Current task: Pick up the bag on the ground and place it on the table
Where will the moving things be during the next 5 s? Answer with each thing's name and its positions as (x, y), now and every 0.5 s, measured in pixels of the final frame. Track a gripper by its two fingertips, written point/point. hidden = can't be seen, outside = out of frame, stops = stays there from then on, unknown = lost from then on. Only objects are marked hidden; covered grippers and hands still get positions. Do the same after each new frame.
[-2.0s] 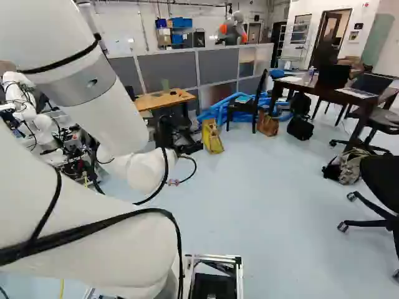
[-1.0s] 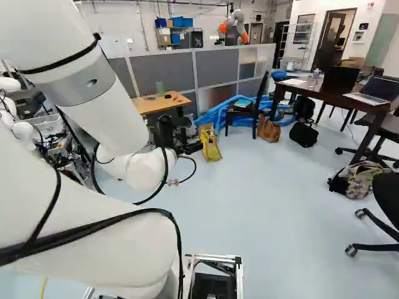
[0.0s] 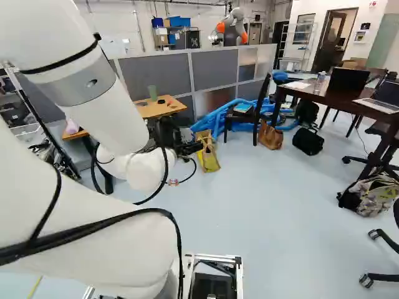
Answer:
yellow and tan tote bag: (208, 151) (206, 156) (205, 162) (203, 171) (201, 179) (199, 188) (197, 193) (197, 198) (196, 202) stops
robot's right gripper: (169, 144)/(197, 144) (169, 144)/(197, 144) (169, 144)/(197, 144) (169, 144)/(197, 144) (169, 144)/(197, 144) (169, 144)/(197, 144) (169, 144)/(197, 144) (170, 142)/(197, 142) (173, 143)/(199, 143) (176, 149)/(200, 149) (176, 155)/(200, 156)

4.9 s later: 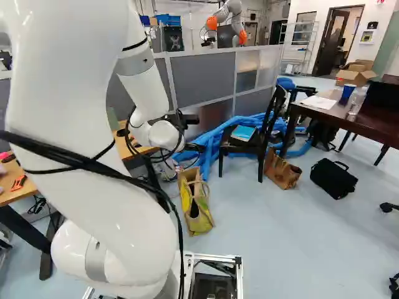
robot's right gripper: (176, 154)/(200, 155) (176, 164)/(199, 165) (176, 169)/(198, 170) (177, 172)/(198, 173) (178, 176)/(199, 177) (179, 179)/(199, 180) (181, 181)/(200, 183) (182, 183)/(201, 184) (183, 184)/(202, 186) (184, 186)/(202, 187) (185, 191)/(202, 189)

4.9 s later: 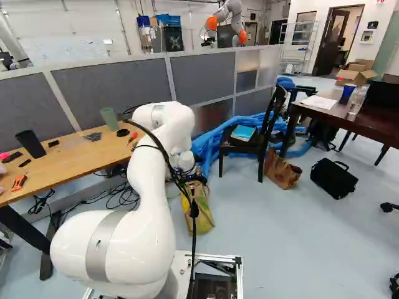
yellow and tan tote bag: (196, 202) (196, 202) (196, 202) (196, 202) (196, 202) (196, 203) (197, 202) (197, 200) (197, 197) (197, 194) (197, 191)
robot's right gripper: (184, 190)/(202, 189) (185, 195)/(202, 190) (186, 198)/(203, 194) (186, 201)/(203, 197) (189, 203)/(202, 199) (194, 202)/(196, 202) (195, 200)/(195, 200) (194, 197)/(195, 197) (194, 194)/(194, 193) (193, 190)/(194, 190) (193, 187)/(194, 187)

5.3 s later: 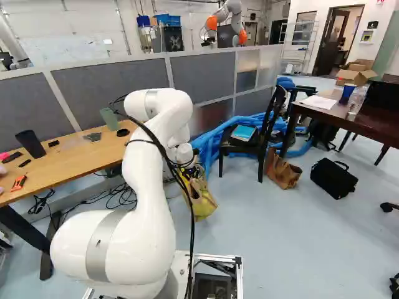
yellow and tan tote bag: (196, 189) (196, 186) (195, 182) (194, 178) (194, 175) (194, 171) (193, 167) (192, 162) (192, 158) (191, 156) (189, 153)
robot's right gripper: (192, 185)/(193, 185) (192, 181)/(193, 181) (192, 177)/(192, 177) (191, 173)/(192, 173) (191, 169)/(192, 169) (191, 165)/(192, 165) (190, 161)/(191, 161) (189, 157)/(190, 157) (188, 153)/(189, 153) (187, 151)/(187, 151) (185, 149)/(186, 149)

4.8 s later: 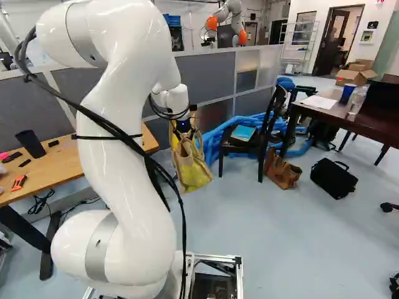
yellow and tan tote bag: (190, 154) (188, 151) (186, 148) (185, 144) (183, 140) (182, 134) (181, 129) (179, 122) (177, 115) (175, 108) (173, 101)
robot's right gripper: (185, 150)/(186, 150) (184, 147)/(185, 147) (182, 144)/(183, 143) (180, 139)/(181, 139) (179, 135)/(180, 135) (178, 129)/(179, 129) (177, 123)/(178, 123) (175, 116)/(176, 116) (173, 109)/(174, 109) (171, 102)/(173, 102) (170, 95)/(171, 95)

